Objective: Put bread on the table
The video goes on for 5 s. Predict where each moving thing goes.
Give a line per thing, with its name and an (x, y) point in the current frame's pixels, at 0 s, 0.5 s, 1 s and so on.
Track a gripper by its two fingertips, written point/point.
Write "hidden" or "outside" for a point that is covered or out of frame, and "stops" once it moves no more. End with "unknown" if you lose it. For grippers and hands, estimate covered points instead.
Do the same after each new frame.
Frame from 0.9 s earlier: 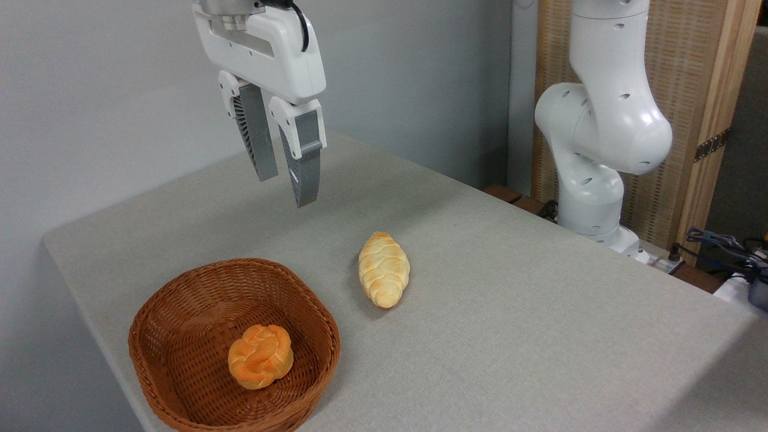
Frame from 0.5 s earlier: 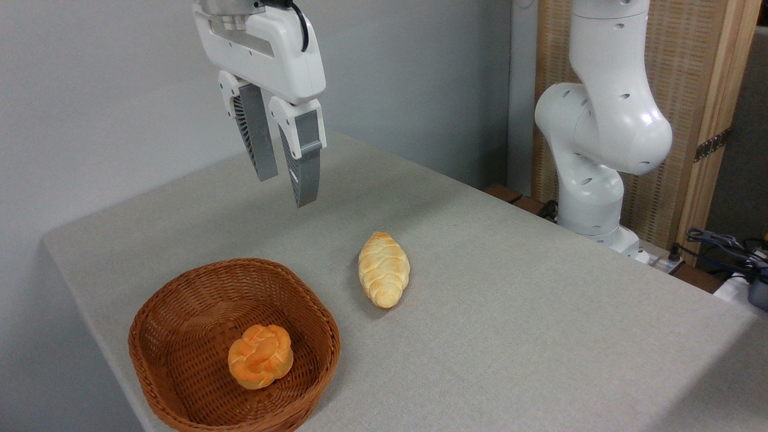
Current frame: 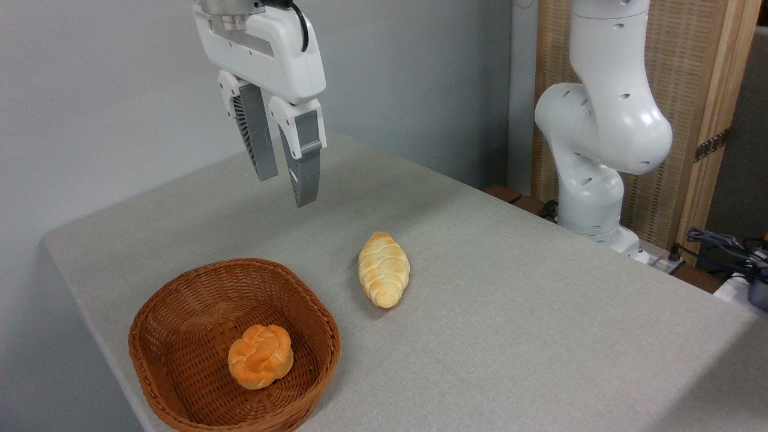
round orange bread roll: (260, 356) (260, 356) (260, 356) (260, 356) (260, 356) (260, 357) (260, 358) (276, 302) (404, 292) (420, 314) (428, 314)
robot gripper: (269, 178)/(306, 204) (269, 178)/(306, 204) (250, 229)/(287, 259) (232, 280)/(268, 314) (238, 310)/(266, 347) (248, 332)/(265, 367) (257, 354)/(260, 367) (269, 295)/(278, 305) (398, 286)/(406, 298) (414, 312)/(420, 324) (408, 309)/(420, 333)

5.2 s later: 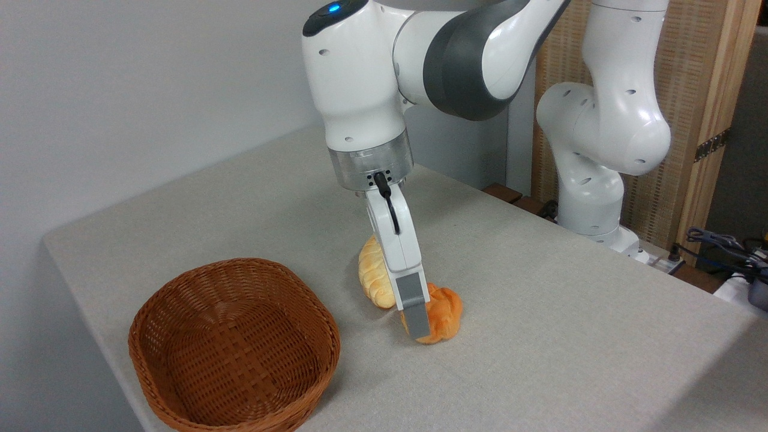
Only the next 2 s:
robot gripper: (406, 308)/(420, 337) (300, 214)/(338, 246) (281, 192)/(324, 221) (280, 194)/(326, 222) (284, 197)/(329, 226)

